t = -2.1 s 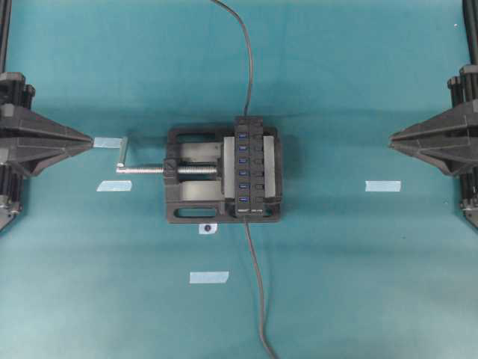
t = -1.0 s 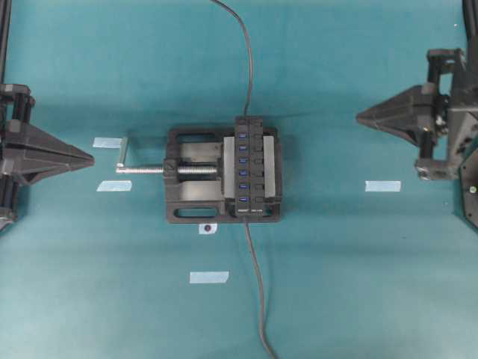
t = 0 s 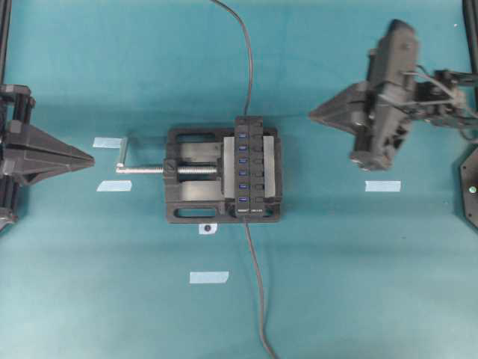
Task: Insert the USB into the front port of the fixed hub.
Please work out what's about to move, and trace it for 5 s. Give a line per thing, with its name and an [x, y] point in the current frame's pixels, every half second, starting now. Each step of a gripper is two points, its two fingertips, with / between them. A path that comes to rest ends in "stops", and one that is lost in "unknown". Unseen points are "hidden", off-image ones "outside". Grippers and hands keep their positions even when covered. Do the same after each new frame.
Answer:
left gripper: [94, 159]/[94, 163] [93, 159]/[93, 163] [93, 159]/[93, 164] [93, 159]/[93, 164] [89, 160]/[89, 164] [88, 160]/[88, 165] [88, 160]/[88, 164] [88, 159]/[88, 164] [88, 159]/[88, 164] [86, 159]/[86, 163] [83, 156]/[83, 161]
right gripper: [308, 114]/[308, 117] [282, 109]/[282, 112] [258, 109]/[258, 113] [255, 112]/[255, 116] [255, 107]/[252, 132] [248, 103]/[241, 138] [243, 103]/[234, 134] [239, 106]/[233, 131] [235, 119]/[235, 124] [235, 118]/[235, 123] [232, 114]/[232, 119]

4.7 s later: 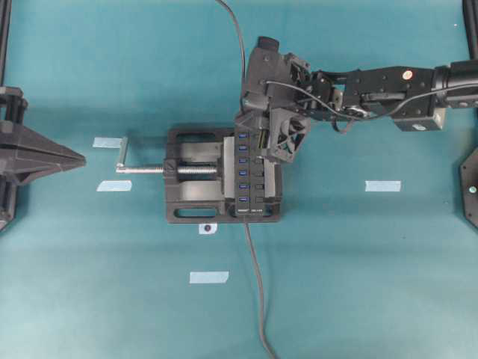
black USB plug with cable: [243, 120] [239, 111] [243, 133] [248, 155] [251, 174] [247, 180] [242, 186] [240, 190] [241, 193] stops
right gripper: [235, 118]/[235, 123] [231, 111]/[231, 116] [236, 133]/[236, 138] [241, 155]/[241, 159] [244, 174]/[244, 178] [240, 180]/[240, 185] [236, 186]/[236, 191] [234, 191]/[234, 196] [235, 193]/[235, 197] stops

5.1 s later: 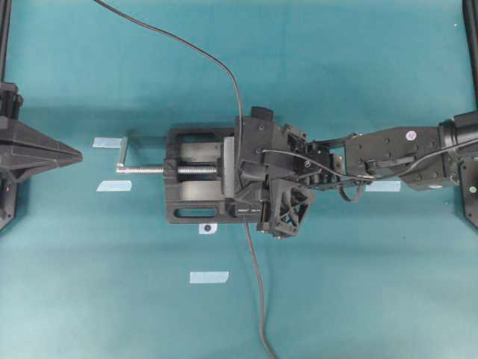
right gripper: [235, 195]/[235, 200] [233, 197]/[233, 201] [233, 197]/[233, 201] [234, 197]/[234, 201] [235, 197]/[235, 201] [235, 196]/[235, 201] [235, 192]/[236, 205] [235, 186]/[237, 212] [236, 183]/[237, 212] [237, 182]/[237, 211] [240, 181]/[240, 209]

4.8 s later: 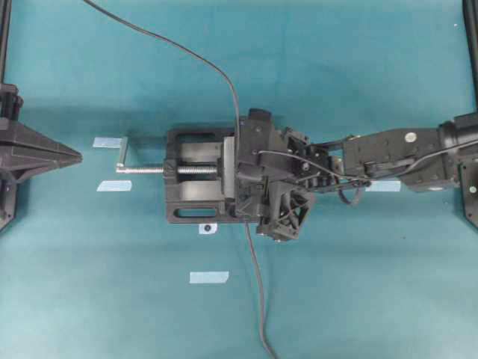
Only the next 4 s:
right gripper: [238, 181]/[238, 210] [245, 180]/[243, 208] [253, 178]/[249, 206] stops

